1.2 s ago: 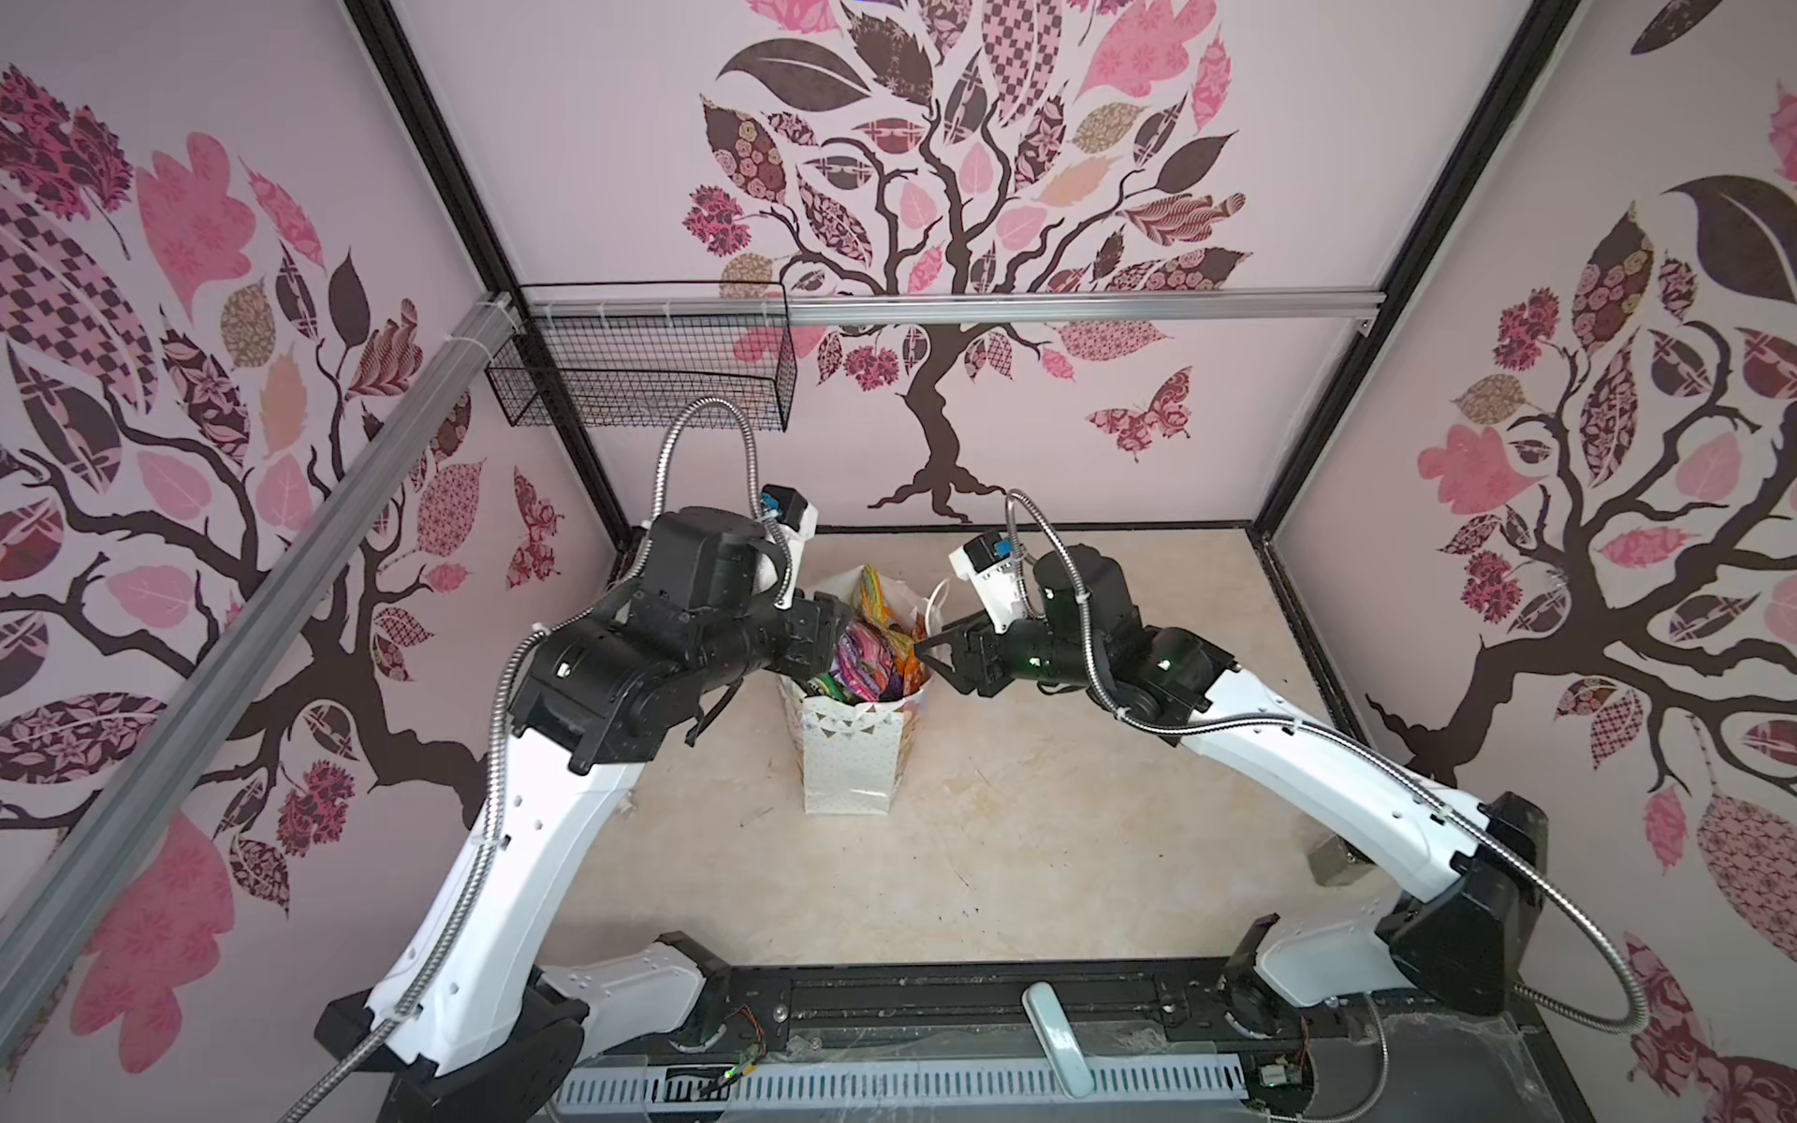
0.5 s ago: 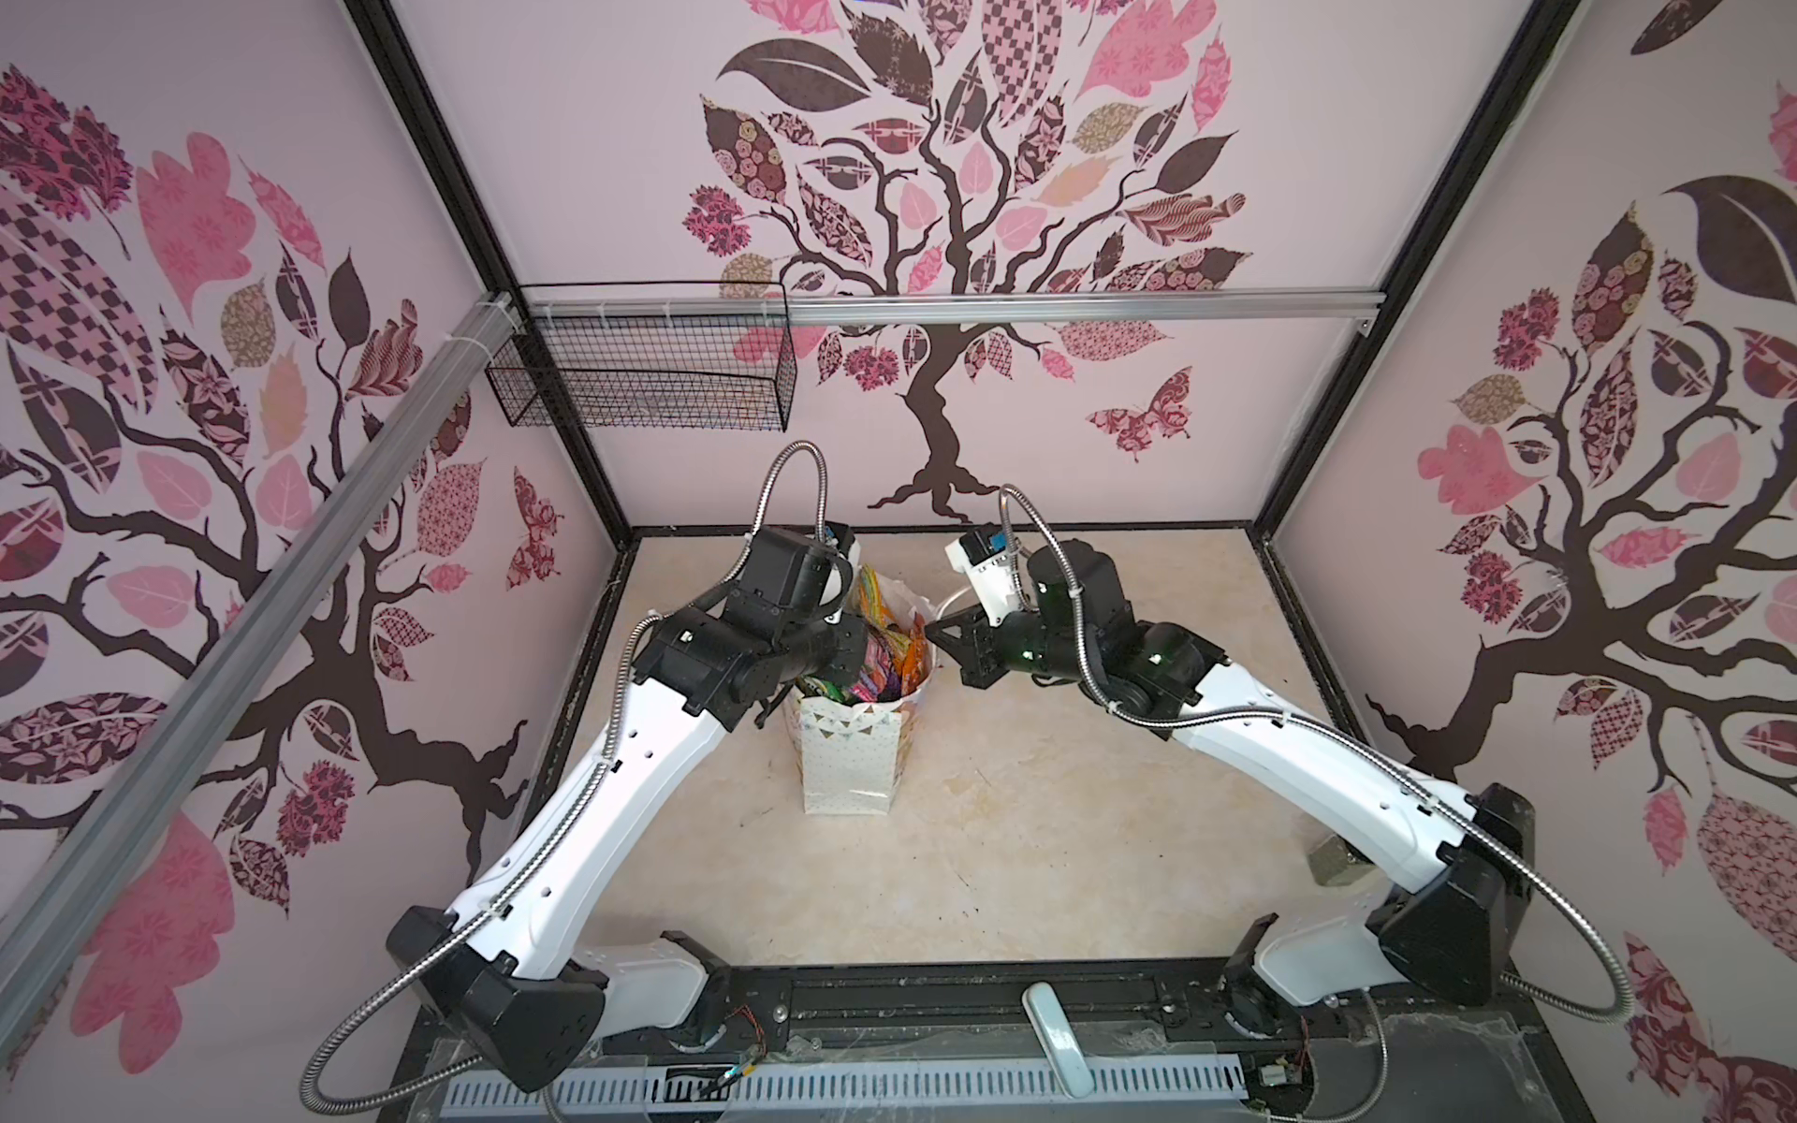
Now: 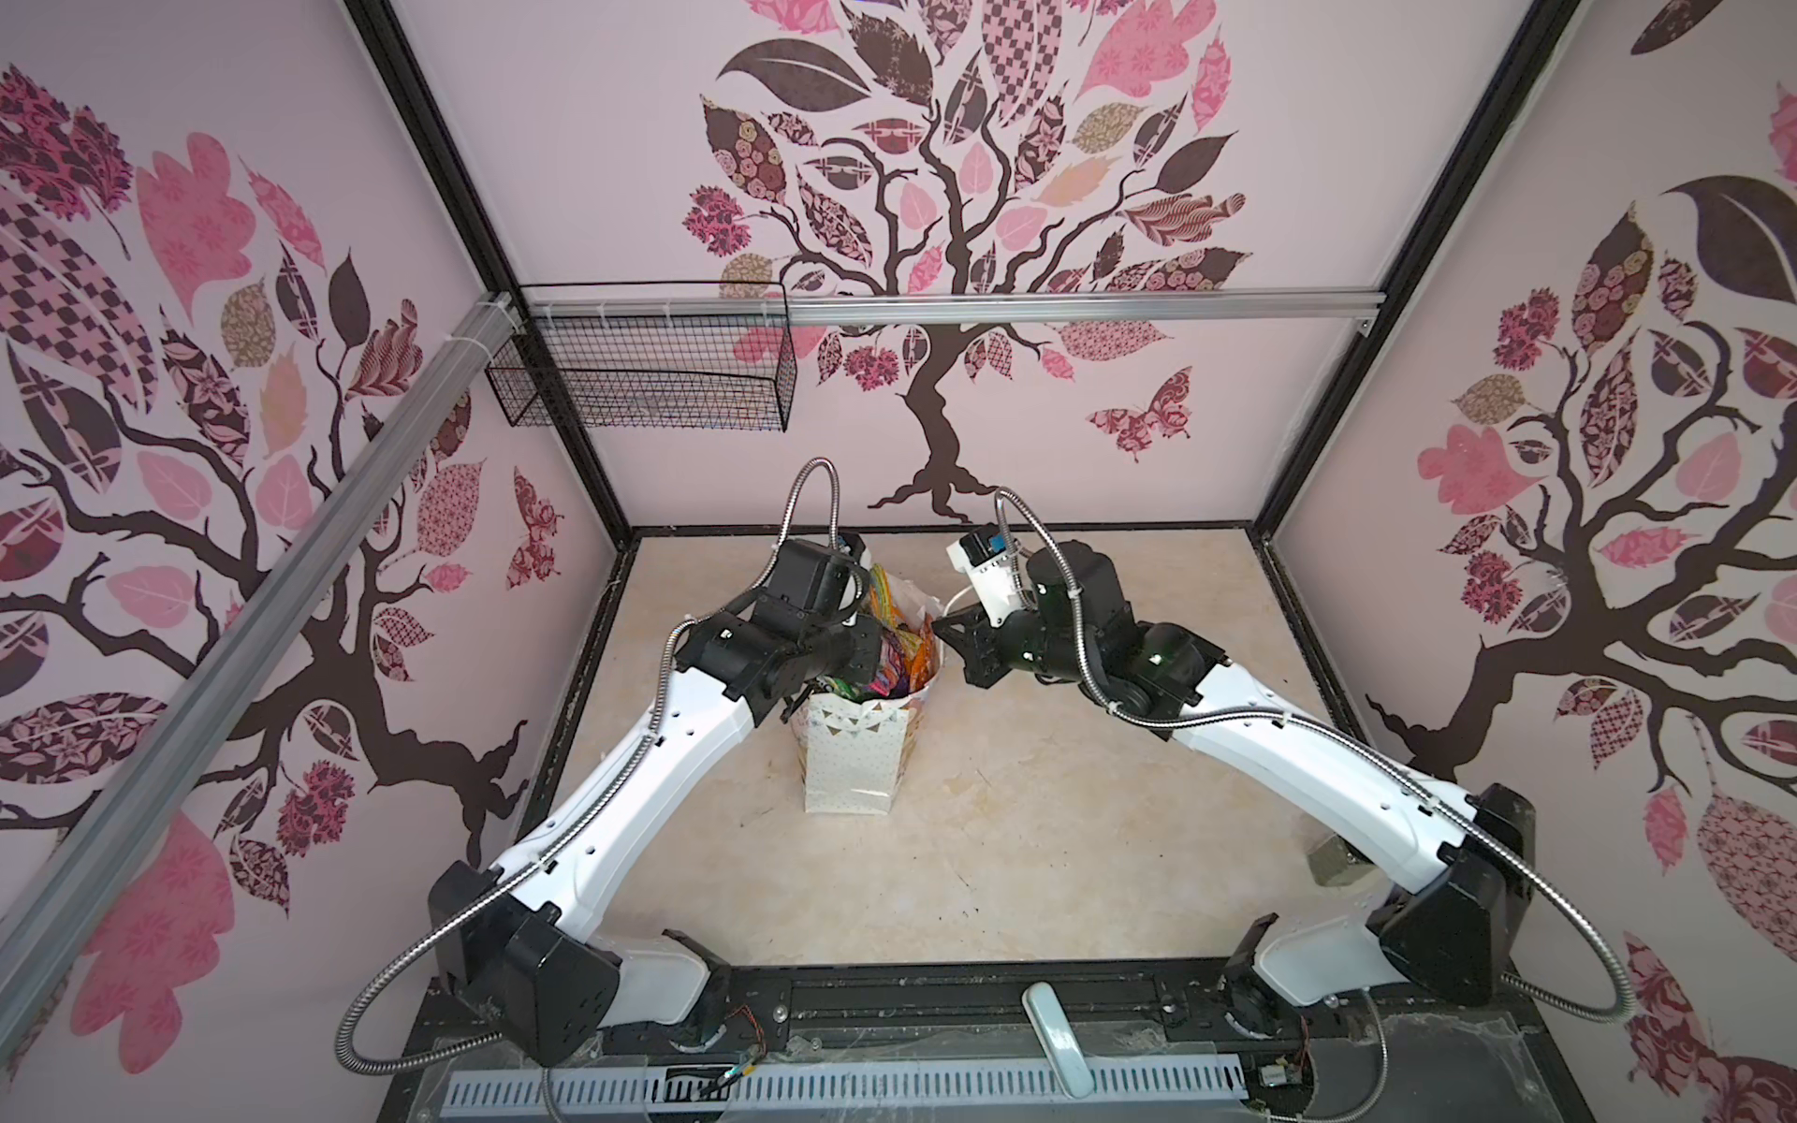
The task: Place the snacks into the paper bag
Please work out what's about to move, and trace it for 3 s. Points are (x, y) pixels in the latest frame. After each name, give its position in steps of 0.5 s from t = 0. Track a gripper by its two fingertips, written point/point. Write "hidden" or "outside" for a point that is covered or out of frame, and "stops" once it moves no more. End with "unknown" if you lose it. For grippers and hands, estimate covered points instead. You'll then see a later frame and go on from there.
white paper bag with snacks: (862, 693) (890, 688) (918, 685) (946, 682) stops
left gripper: (873, 654)/(859, 679) (907, 651)/(893, 677) (827, 627)/(833, 650) (747, 604)/(772, 623) (694, 634)/(731, 643) (676, 674)/(740, 675) (674, 674)/(744, 671)
right gripper: (932, 629)/(938, 623) (971, 606)/(977, 598) (990, 602)/(995, 592) (1008, 598)/(1014, 587) (1093, 615)/(1132, 609) (1160, 701)/(1225, 693) (1171, 685)/(1238, 693)

